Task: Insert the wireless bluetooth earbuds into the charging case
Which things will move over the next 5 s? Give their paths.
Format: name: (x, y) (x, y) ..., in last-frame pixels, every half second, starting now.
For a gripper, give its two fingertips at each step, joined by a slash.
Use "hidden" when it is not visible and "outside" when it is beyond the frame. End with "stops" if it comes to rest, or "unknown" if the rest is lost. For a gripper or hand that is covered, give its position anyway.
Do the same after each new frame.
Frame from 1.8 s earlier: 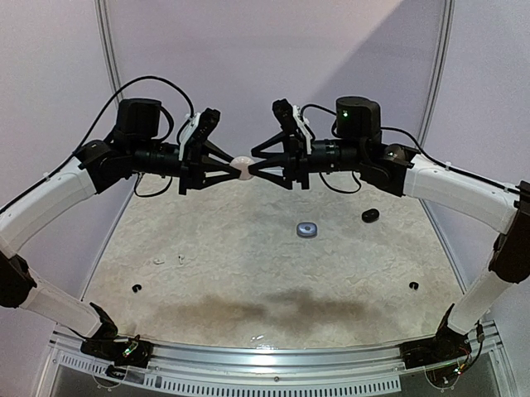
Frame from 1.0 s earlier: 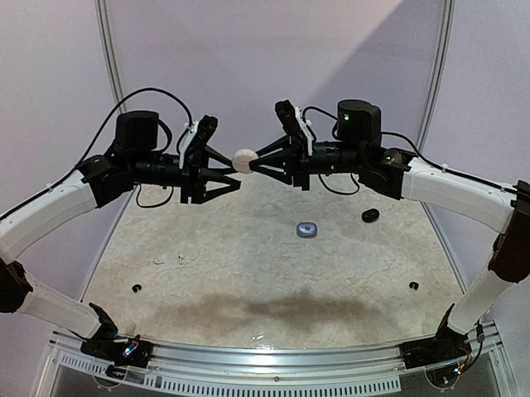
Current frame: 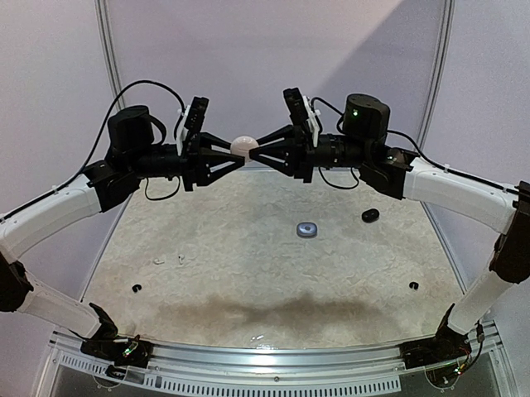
pink charging case: (244, 149) (246, 152) (247, 152) (249, 152) (249, 143) (246, 127) (245, 125) (245, 126) (246, 127) (252, 129) (259, 132)
robot's left gripper: (243, 153)/(243, 161) (244, 156)/(244, 162) (244, 164)/(245, 172) (246, 166)/(246, 174) (247, 151)/(247, 157) (244, 132)/(244, 138) (244, 132)/(244, 137) (244, 133)/(245, 138) (246, 136)/(246, 141) (246, 136)/(246, 143) (232, 163)/(242, 188)
robot's right gripper: (251, 153)/(252, 147) (251, 157)/(253, 142) (248, 151)/(253, 138) (249, 154)/(254, 137) (263, 147)/(267, 130) (259, 141)/(262, 129) (252, 145)/(253, 134) (252, 144)/(252, 135) (251, 140)/(250, 134) (250, 141)/(250, 136) (261, 144)/(262, 140)

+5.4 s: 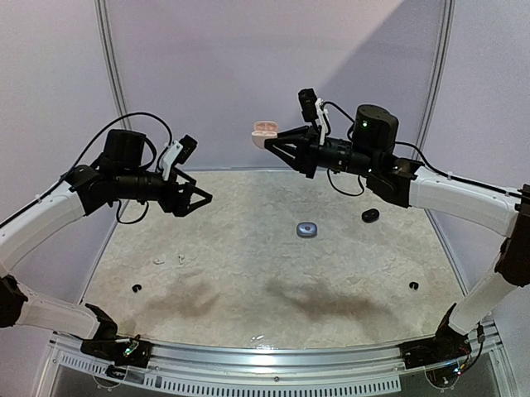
pink charging case: (264, 135) (271, 142) (271, 153) (268, 156) (273, 160) (273, 162) (269, 164) (255, 155) (245, 138) (258, 153) (260, 154)
white earbud: (181, 259) (181, 259) (181, 259) (181, 259) (181, 259) (185, 248) (193, 228) (193, 133) (196, 296) (182, 325) (183, 325)
robot's left gripper: (195, 183)/(210, 198) (166, 227)/(179, 228) (177, 245)/(185, 245) (174, 250)/(184, 252) (178, 256)/(185, 257) (180, 257)/(184, 258) (191, 234)/(194, 234) (190, 121)/(193, 122) (200, 114)/(201, 117) (190, 238)/(186, 255) (181, 310)/(166, 328)
robot's right gripper: (267, 143)/(270, 139) (272, 151)/(276, 147) (271, 162)/(275, 159) (267, 164)/(272, 161) (273, 172)/(277, 169) (273, 171)/(278, 168) (270, 174)/(274, 169) (260, 168)/(261, 162) (248, 147)/(249, 140) (261, 160)/(264, 155) (262, 163)/(265, 159)

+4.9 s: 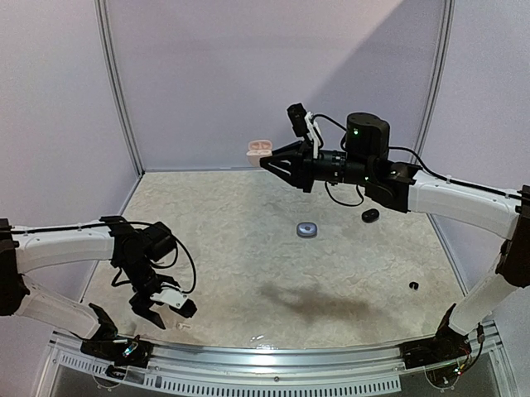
pink charging case: (260, 154) (264, 157) (267, 160) (270, 162) (273, 159) (278, 155) (280, 160) stops
white earbud: (182, 325) (186, 321) (190, 316) (193, 313) hidden (201, 258) stops
robot's left gripper: (178, 310)/(164, 329) (189, 318)/(175, 332) (189, 321)/(181, 330) (196, 301)/(193, 306) (201, 257)/(202, 266) (198, 251)/(197, 259) (193, 244)/(198, 252) (198, 257)/(204, 264) (199, 255)/(197, 265) (200, 259)/(193, 267) (206, 257)/(198, 265)
robot's right gripper: (262, 162)/(265, 158) (265, 170)/(268, 166) (272, 170)/(275, 167) (272, 170)/(276, 166) (273, 170)/(276, 166) (279, 162)/(283, 158) (281, 169)/(285, 165) stops

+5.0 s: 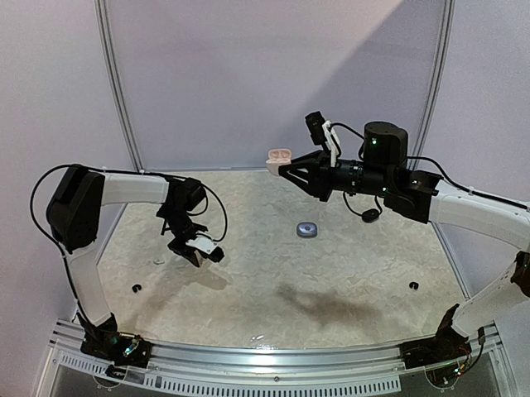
pink charging case: (279, 162) (279, 162) (279, 163) (279, 164) (267, 159) (250, 155) (239, 157) (237, 155) (238, 151) (239, 148) (240, 147)
white earbud: (204, 257) (204, 257) (205, 257) (213, 236) (213, 184) (218, 137) (235, 128) (239, 137) (245, 141) stops
robot's left gripper: (205, 258)/(198, 266) (208, 253)/(201, 261) (206, 256)/(202, 261) (210, 247)/(208, 251) (221, 169)/(219, 174) (217, 136)/(214, 138) (237, 126)/(234, 127) (240, 138)/(236, 140) (245, 140)/(242, 142) stops
robot's right gripper: (281, 170)/(284, 167) (281, 171)/(284, 167) (281, 171)/(284, 168) (281, 171)/(284, 168) (278, 175)/(280, 170) (254, 165)/(255, 159) (241, 174)/(241, 166) (242, 165)/(242, 157) (242, 162)/(243, 154) stops

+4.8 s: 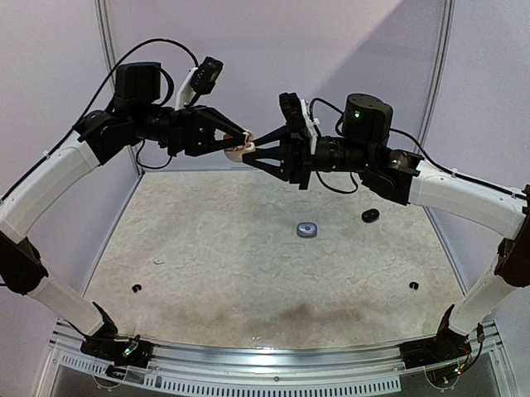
pink charging case: (239, 147) (241, 147) (241, 148) (240, 149) (240, 150) (243, 149) (260, 149) (279, 144) stops
white earbud: (246, 138) (246, 138) (247, 139) (247, 140) (248, 141) (250, 137) (243, 153) (220, 216) (214, 237) (208, 257) (205, 258)
robot's left gripper: (246, 137)/(243, 139) (246, 137)/(244, 139) (248, 138)/(246, 141) (248, 137)/(246, 140) (248, 140)/(246, 142) (250, 136)/(248, 137) (243, 131)/(242, 132) (211, 233)/(214, 235) (202, 254)/(205, 258) (203, 250)/(211, 260) (203, 238)/(209, 245)
robot's right gripper: (243, 159)/(244, 150) (245, 159)/(246, 151) (245, 159)/(245, 151) (244, 160)/(245, 152) (244, 161)/(245, 153) (244, 157)/(246, 150) (261, 160)/(264, 155) (281, 150)/(286, 146) (283, 150)/(287, 146) (282, 151)/(287, 147) (283, 156)/(287, 152)

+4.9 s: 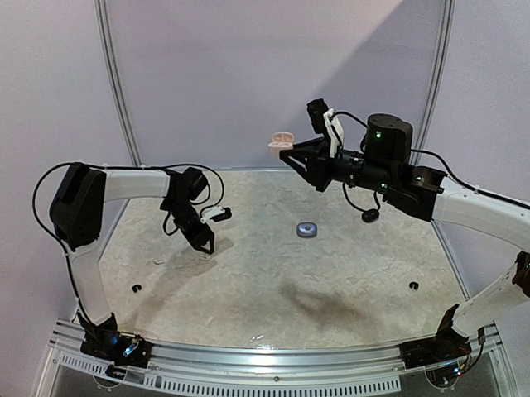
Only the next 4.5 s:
pink charging case: (282, 146) (283, 148) (283, 151) (283, 151) (283, 151) (283, 151) (283, 152) (283, 152) (285, 154) (283, 159)
white earbud: (205, 258) (205, 258) (205, 258) (205, 260) (205, 261) (205, 261) (206, 261) (206, 261) (207, 264) (215, 233)
robot's left gripper: (204, 244)/(212, 253) (199, 246)/(202, 249) (198, 253)/(200, 256) (198, 260)/(201, 263) (195, 259)/(200, 264) (198, 244)/(209, 252) (204, 255)/(212, 261) (206, 257)/(210, 261) (207, 261)/(210, 263) (215, 232)/(218, 234)
robot's right gripper: (282, 154)/(286, 150) (283, 157)/(288, 153) (284, 159)/(288, 155) (284, 159)/(288, 155) (284, 160)/(288, 156) (283, 160)/(288, 156) (283, 160)/(288, 156) (284, 160)/(288, 156) (285, 162)/(289, 158) (284, 168)/(288, 163)

